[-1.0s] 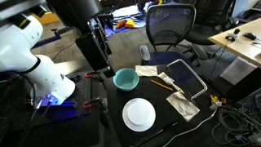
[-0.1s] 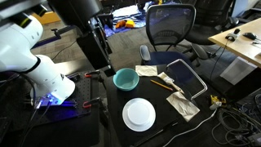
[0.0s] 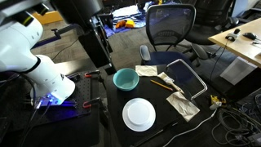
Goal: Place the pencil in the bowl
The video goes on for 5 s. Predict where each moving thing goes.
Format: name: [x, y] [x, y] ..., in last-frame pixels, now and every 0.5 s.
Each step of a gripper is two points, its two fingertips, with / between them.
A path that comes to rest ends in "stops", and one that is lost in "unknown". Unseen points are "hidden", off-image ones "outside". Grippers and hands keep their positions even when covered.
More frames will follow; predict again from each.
gripper: [113, 72]/[110, 53] [126, 57]/[121, 43] [138, 58]/[137, 44] [146, 63]/[147, 51] [152, 72]/[154, 60] [154, 73]/[155, 62] [153, 76]/[154, 65] [155, 81]/[156, 70] [158, 85]/[159, 75] [158, 90]/[160, 79] [159, 92]/[161, 81]

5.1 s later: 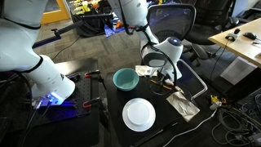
yellow pencil: [162, 85] [161, 85] [161, 87] [163, 85] [164, 78] [154, 76] [144, 73] [139, 74] [135, 75] [132, 75] [132, 79]
gripper: [159, 92]/[161, 82] [159, 92]/[161, 85] [160, 89]/[161, 88] [164, 88]/[164, 87] [164, 79]/[165, 78] [152, 73]/[152, 72] [143, 74]/[144, 73] [139, 75]/[140, 74] [135, 76]/[136, 75] [132, 76]/[133, 75] [130, 78]/[132, 75]

